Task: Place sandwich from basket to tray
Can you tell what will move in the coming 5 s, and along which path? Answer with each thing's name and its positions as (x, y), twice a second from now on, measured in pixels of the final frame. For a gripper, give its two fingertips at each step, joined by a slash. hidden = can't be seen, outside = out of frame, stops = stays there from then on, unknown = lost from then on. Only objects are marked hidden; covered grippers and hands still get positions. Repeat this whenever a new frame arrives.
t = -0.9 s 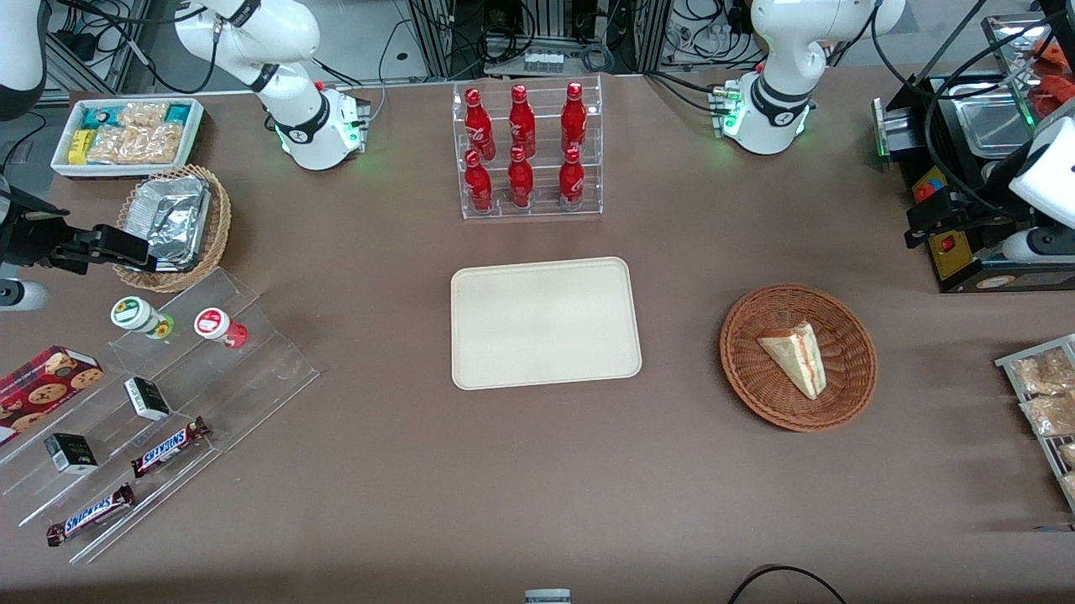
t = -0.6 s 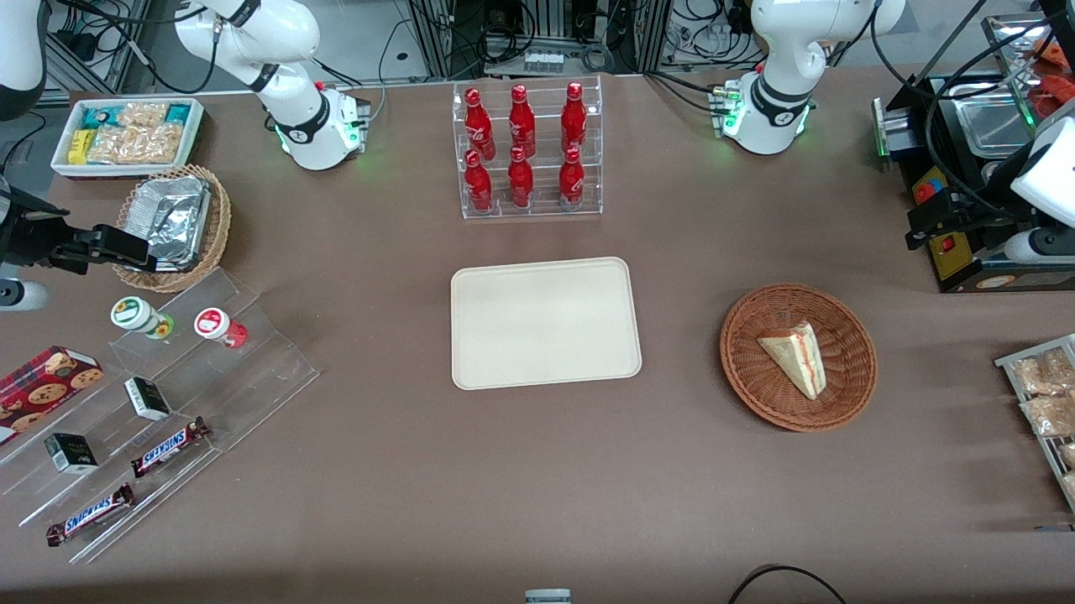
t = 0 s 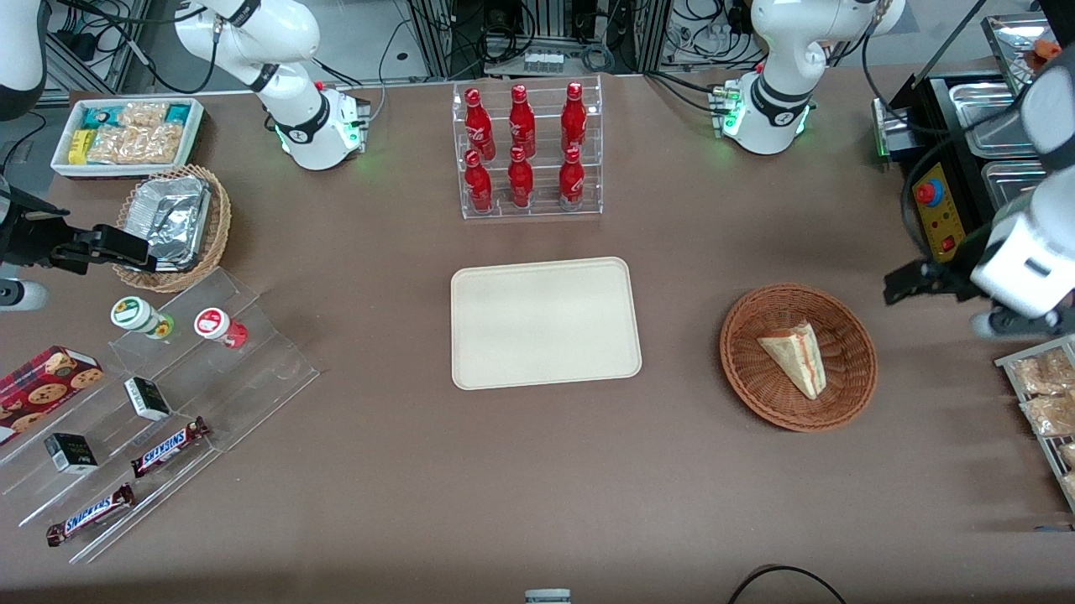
triangular sandwich: (796, 357) (796, 357) (796, 357) (796, 357) (796, 357) (796, 357) (799, 360) (787, 347) (678, 341) (575, 334) (542, 330)
gripper: (889, 300)/(953, 296) (838, 357)/(888, 341) (803, 362)/(842, 342) (792, 353)/(830, 334) (781, 350)/(819, 331) (777, 351)/(810, 335) (789, 350)/(803, 343) (786, 329)/(796, 326) (671, 316)/(681, 314) (566, 309)/(575, 308) (537, 310)/(546, 310)

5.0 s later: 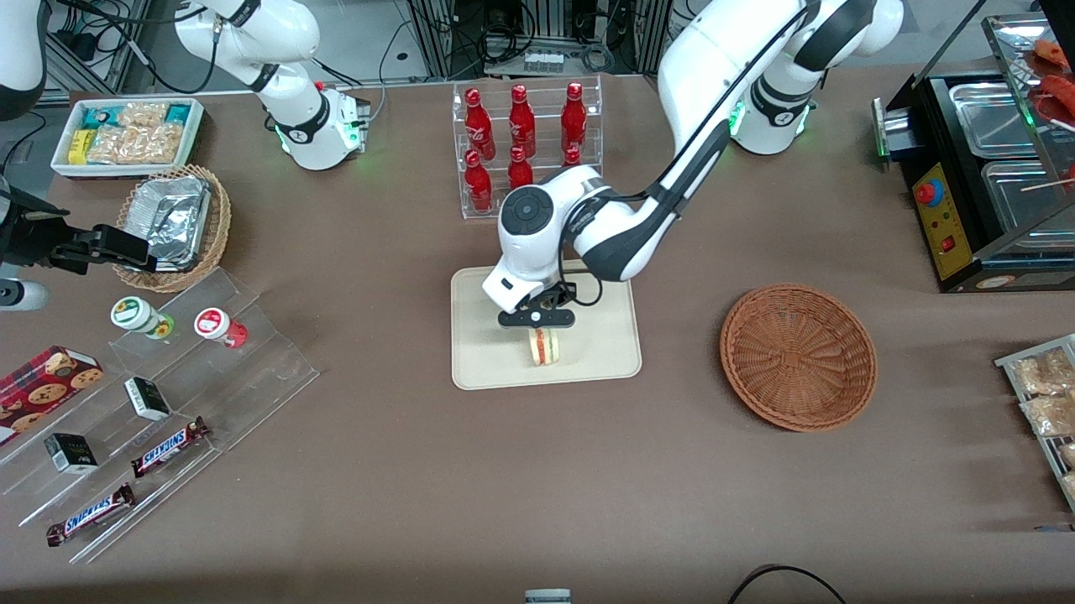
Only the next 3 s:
gripper: (538, 310)/(546, 309) (530, 309)/(544, 309) (510, 310)/(554, 309) (544, 314)/(596, 305) (647, 300)/(706, 289) (739, 278)/(803, 267) (832, 258)/(900, 252)

